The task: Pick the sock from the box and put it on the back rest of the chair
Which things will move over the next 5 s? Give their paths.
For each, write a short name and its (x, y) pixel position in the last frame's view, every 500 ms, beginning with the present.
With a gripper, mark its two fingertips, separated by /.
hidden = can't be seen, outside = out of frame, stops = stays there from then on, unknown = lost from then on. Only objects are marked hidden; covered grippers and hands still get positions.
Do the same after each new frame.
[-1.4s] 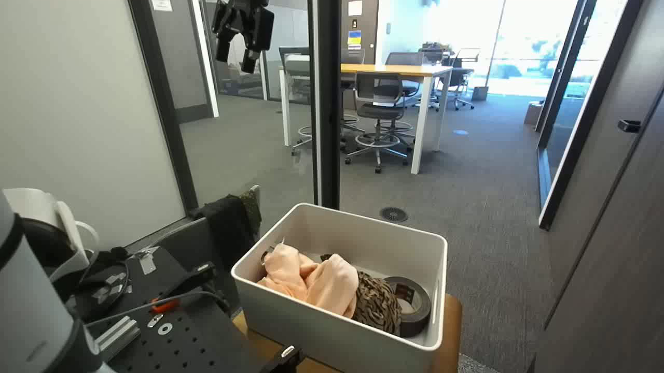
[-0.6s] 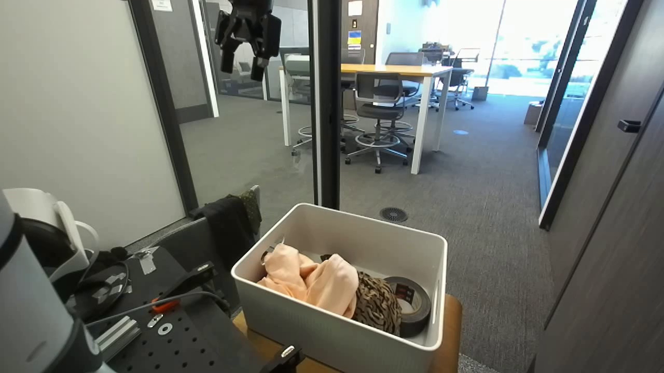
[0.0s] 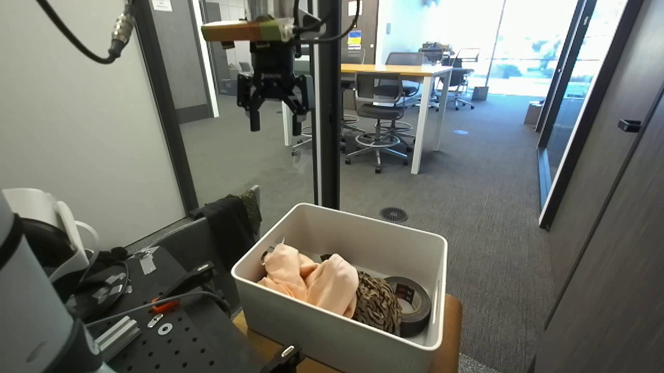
gripper: (296, 134)/(258, 130) (323, 182)/(282, 180) (327, 220)/(287, 219) (331, 233)/(295, 235) (339, 240)/(306, 247) (343, 253)/(311, 258) (344, 264)/(313, 268) (346, 268)/(323, 270) (339, 268)/(333, 269) (338, 268)/(334, 268) (325, 267)/(322, 266)

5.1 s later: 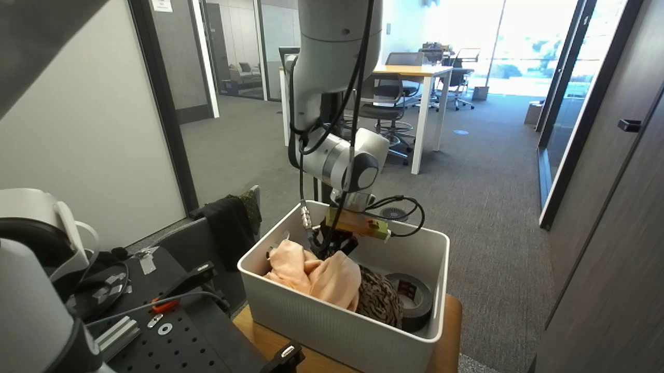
dark green dotted sock: (328, 267) (325, 248) (323, 229) (316, 202) (296, 164) (286, 150) (281, 136) (277, 142) (262, 162) (247, 174) (240, 182)
gripper: (324, 266)/(320, 265) (317, 247)/(313, 246) (312, 203)/(308, 202) (293, 154)/(289, 153) (273, 113)/(269, 113) (263, 101)/(259, 102) (266, 93)/(262, 93) (262, 98)/(259, 98) (247, 127)/(244, 127) (224, 143)/(221, 143) (206, 156)/(203, 156)

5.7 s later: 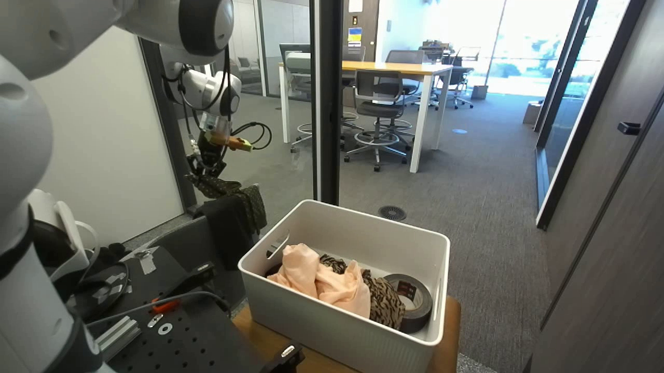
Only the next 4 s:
dark green dotted sock: (236, 197) (240, 199) (244, 202) stops
gripper: (201, 187)/(198, 187) (204, 195)/(201, 194) (210, 194)/(201, 193) (222, 190)/(199, 187) (241, 176)/(214, 172) (250, 147)/(219, 142) (249, 121)/(214, 117) (228, 95)/(196, 94) (199, 72)/(172, 77)

